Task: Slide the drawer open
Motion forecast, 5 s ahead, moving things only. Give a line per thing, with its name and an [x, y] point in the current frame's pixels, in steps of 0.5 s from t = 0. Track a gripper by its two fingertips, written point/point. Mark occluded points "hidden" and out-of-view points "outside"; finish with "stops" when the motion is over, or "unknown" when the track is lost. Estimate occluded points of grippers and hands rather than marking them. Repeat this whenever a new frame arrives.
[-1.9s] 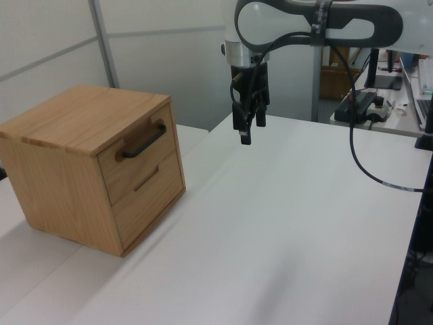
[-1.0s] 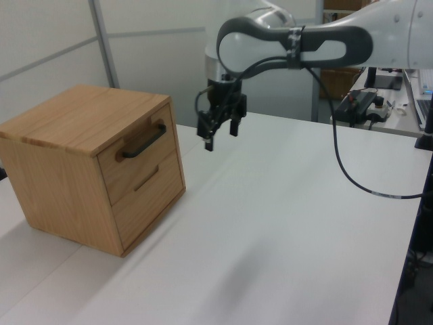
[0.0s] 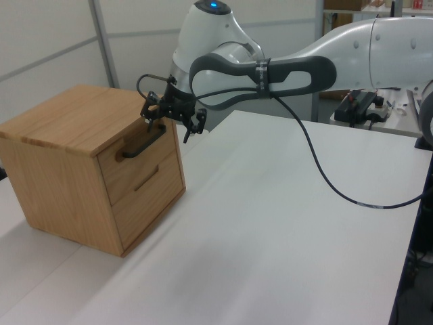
wooden drawer with black handle: [138, 152] [138, 152] [138, 152] [138, 152] [136, 152] [133, 151] [133, 151] [133, 151] [134, 152] [140, 154] [150, 157]
gripper: [178, 146]/[144, 136] [169, 153]/[141, 139] [160, 151]/[143, 141] [152, 147]/[150, 146] [162, 158]/[148, 151] [167, 155]/[142, 143] [159, 138]/[134, 123] [158, 149]/[136, 136] [149, 150]/[140, 145] [154, 149]/[149, 146] [179, 153]/[174, 151]

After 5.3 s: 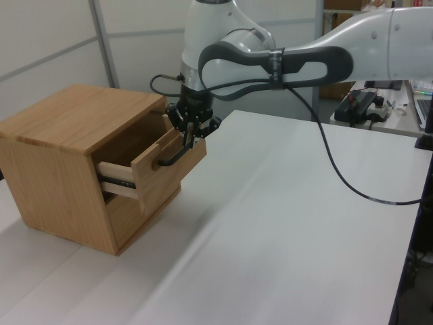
gripper: [187, 151]/[181, 149] [193, 153]/[183, 150] [221, 146]/[193, 151] [238, 139]/[217, 158] [251, 128]/[238, 149] [252, 129]/[240, 149] [251, 129]/[241, 149] [251, 129]/[240, 150] [251, 131]/[240, 151] [251, 131]/[240, 151] [249, 130]/[236, 150]

